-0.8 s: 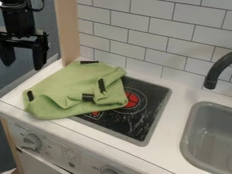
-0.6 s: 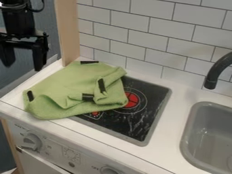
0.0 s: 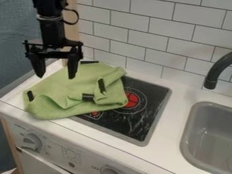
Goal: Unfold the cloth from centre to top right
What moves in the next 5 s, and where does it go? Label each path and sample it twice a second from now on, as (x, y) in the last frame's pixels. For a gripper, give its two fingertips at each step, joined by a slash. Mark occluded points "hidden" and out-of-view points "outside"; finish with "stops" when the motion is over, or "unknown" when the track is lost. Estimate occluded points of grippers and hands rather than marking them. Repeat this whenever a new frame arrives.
green cloth: (75, 90) (75, 90) (75, 90) (75, 90) (75, 90) (78, 91) (82, 90) (95, 89) (99, 91) (101, 91) (102, 91)
black robot gripper: (40, 77)/(71, 79) (67, 75)/(97, 75) (88, 81)/(115, 81) (90, 86)/(112, 86) (98, 89)/(103, 89) (107, 88)/(112, 89) (126, 73)/(131, 74) (149, 72)/(154, 73) (156, 80)/(161, 81) (152, 85)/(166, 84) (146, 80)/(167, 80)

